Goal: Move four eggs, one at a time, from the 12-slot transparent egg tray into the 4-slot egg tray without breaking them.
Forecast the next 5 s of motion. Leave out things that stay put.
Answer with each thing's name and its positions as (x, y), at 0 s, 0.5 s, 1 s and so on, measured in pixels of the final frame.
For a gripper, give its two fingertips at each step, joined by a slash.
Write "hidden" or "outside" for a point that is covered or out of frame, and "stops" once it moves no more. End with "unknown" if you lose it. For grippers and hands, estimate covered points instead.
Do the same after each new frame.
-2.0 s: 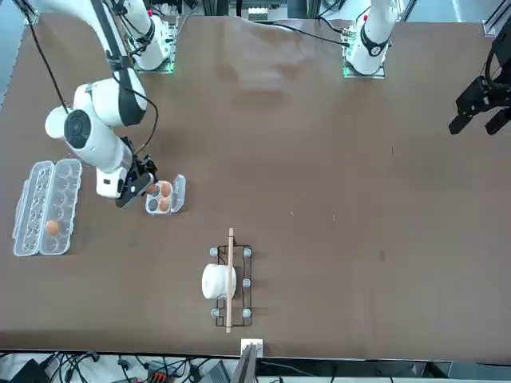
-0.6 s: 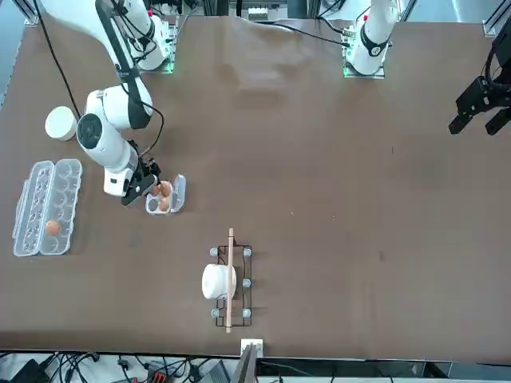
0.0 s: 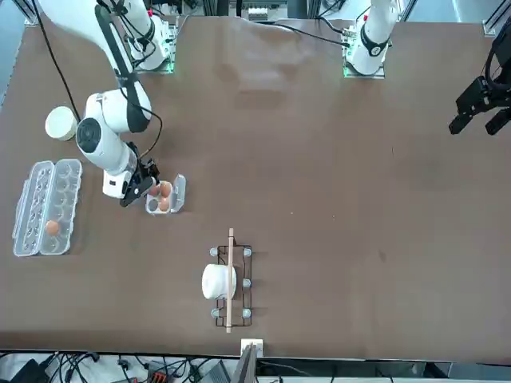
left gripper: (159, 182)/(146, 194) (157, 181)/(143, 194) (125, 178)/(105, 195) (93, 186)/(75, 208) (61, 195)/(45, 221) (60, 204)/(46, 231) (57, 208)/(45, 235) (56, 211)/(45, 238) (56, 214)/(47, 241) stops

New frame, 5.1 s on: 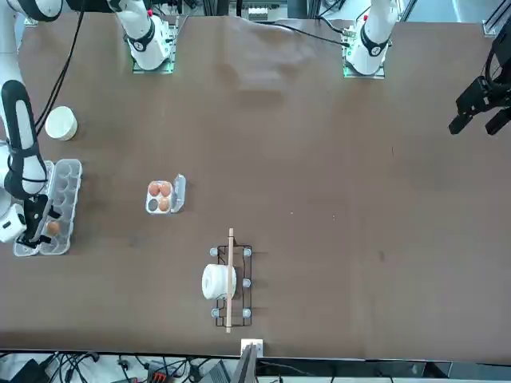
brown egg: (52, 227) (52, 227) (52, 228) (53, 229) (52, 229) (44, 224) (57, 214) (90, 208) (118, 205) (136, 204) (149, 203)
left gripper: (60, 216)/(50, 241) (59, 217)/(52, 241) (57, 219)/(50, 240) (57, 220)/(50, 239) (56, 220)/(49, 239) (49, 214)/(40, 234) (63, 204)/(52, 224) (97, 199)/(84, 217) (126, 197)/(112, 212) (143, 197)/(130, 209) (156, 197)/(144, 207)

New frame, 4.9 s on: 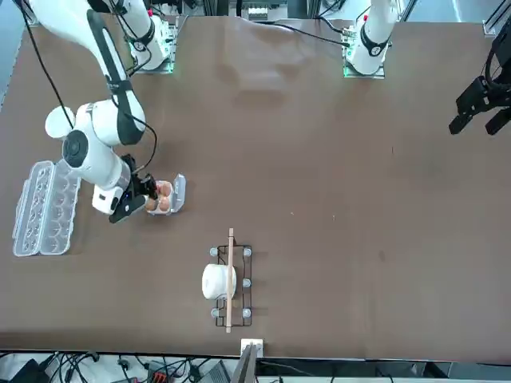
left gripper: (156, 197)/(144, 207) (156, 195)/(144, 206) (157, 194)/(145, 204) (158, 192)/(145, 204) (157, 191)/(141, 204) (145, 188)/(125, 202) (133, 185)/(109, 199) (119, 179)/(92, 192) (101, 165)/(72, 172) (94, 150)/(63, 155) (88, 138)/(57, 142)

